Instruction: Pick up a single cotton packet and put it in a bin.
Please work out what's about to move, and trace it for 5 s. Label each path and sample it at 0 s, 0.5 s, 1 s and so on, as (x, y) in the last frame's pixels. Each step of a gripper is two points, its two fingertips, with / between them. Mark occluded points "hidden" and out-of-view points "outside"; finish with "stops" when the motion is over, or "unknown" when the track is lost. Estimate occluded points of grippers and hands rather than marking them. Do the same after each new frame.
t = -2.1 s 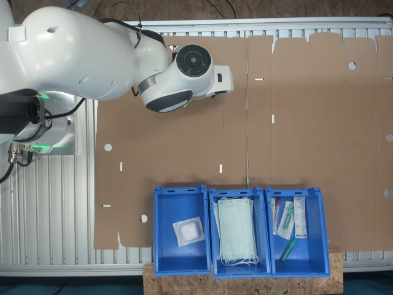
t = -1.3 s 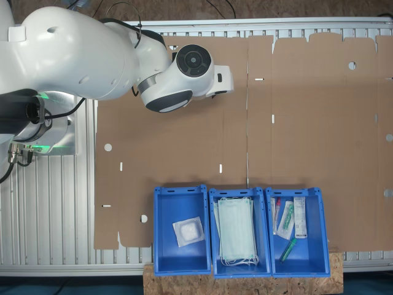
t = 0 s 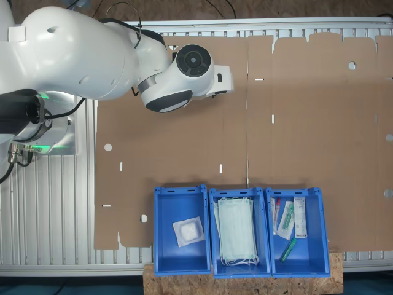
gripper: (213, 97)/(187, 99) (213, 97)/(187, 99) (213, 97)/(187, 99) (213, 97)/(187, 99) (213, 97)/(187, 99) (213, 97)/(187, 99) (216, 90)/(189, 94) (212, 81)/(183, 88) (197, 85)/(171, 96) (189, 86)/(167, 101) (187, 85)/(169, 102)

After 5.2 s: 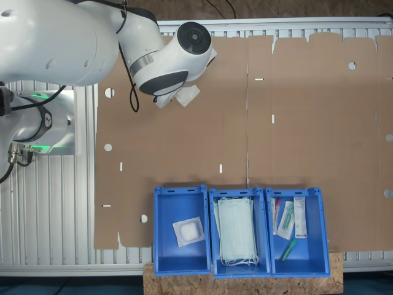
gripper: (189, 82)/(171, 100) (187, 77)/(171, 96) (189, 77)/(174, 96) (191, 76)/(176, 96) (191, 75)/(177, 95) (192, 75)/(177, 95) (192, 75)/(177, 95) (192, 75)/(177, 95) (191, 76)/(178, 94) (186, 83)/(184, 86) (186, 83)/(185, 86)

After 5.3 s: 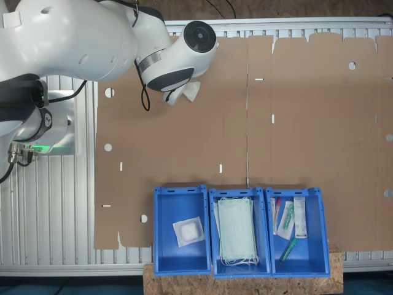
white cotton packet: (187, 89) (194, 94) (202, 99) (203, 137) (193, 199) (182, 231) (179, 239) (179, 241) (183, 241) (184, 240) hidden
gripper: (186, 83)/(185, 86) (193, 80)/(191, 82) (203, 79)/(201, 82) (207, 125)/(204, 128) (196, 191)/(193, 193) (185, 223)/(181, 225) (182, 230)/(178, 232) (183, 231)/(180, 233) (187, 232)/(183, 234) (188, 232)/(184, 234) (197, 228)/(176, 238)

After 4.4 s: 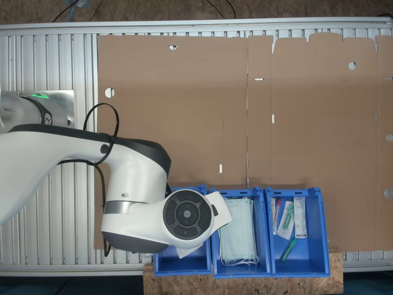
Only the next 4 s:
gripper: (187, 232)/(184, 234) (197, 228)/(176, 238) (201, 225)/(172, 240) stops

